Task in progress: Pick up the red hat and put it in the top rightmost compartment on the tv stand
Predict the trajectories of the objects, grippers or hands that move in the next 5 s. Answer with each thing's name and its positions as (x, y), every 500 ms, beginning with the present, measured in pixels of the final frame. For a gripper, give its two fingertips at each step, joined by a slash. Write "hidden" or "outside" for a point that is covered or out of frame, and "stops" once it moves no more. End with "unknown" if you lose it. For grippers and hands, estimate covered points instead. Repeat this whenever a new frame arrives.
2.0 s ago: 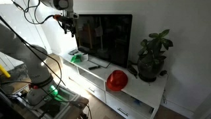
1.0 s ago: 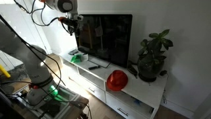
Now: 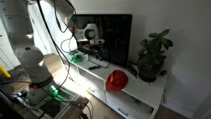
red hat: (117, 80) (117, 80) (117, 80) (117, 80) (117, 80) (117, 81) (115, 88) (114, 94) (112, 101) (109, 106) (112, 106)
gripper: (101, 61)/(97, 59) (103, 62)/(99, 60) (105, 64)/(101, 62) (111, 71)/(106, 69) (114, 73)/(110, 71) (115, 73)/(112, 72) (114, 73)/(114, 73) (117, 81)/(117, 81) (115, 93)/(114, 93) (112, 100)/(112, 100) (115, 101)/(115, 101)

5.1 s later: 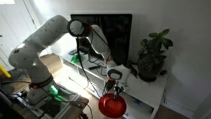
red hat: (112, 105) (113, 106) (115, 107) (119, 104) (120, 104) (121, 103) (123, 103) (122, 104) (123, 106) (126, 107) (129, 109)
gripper: (115, 101)/(115, 101) (115, 101)/(115, 101) (116, 103)/(117, 103) (120, 101)/(120, 101) (120, 101)/(120, 101) (121, 101)/(121, 100) (123, 100)/(123, 100) (122, 100)/(122, 100) (122, 103)/(122, 102) (125, 111)/(125, 111) (126, 111)/(126, 110)

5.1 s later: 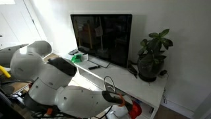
red hat: (130, 109) (129, 109) (125, 102) (123, 99) (122, 95) (120, 92) stops
gripper: (126, 111)/(126, 110) (126, 111)/(126, 110) (122, 104)/(122, 103) (116, 95)/(116, 94) (116, 93)/(116, 92) (118, 92)/(118, 91) (119, 91)/(119, 90) (119, 95)/(119, 90) (119, 98)/(119, 90) (122, 101)/(121, 92) (122, 101)/(120, 93)

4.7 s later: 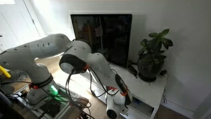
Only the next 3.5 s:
gripper: (123, 101)/(121, 92) (122, 102)/(120, 93) (123, 106)/(120, 97) (122, 108)/(118, 98) (124, 110)/(118, 100) (124, 110)/(117, 99) (124, 110)/(116, 100) (124, 113)/(115, 103)

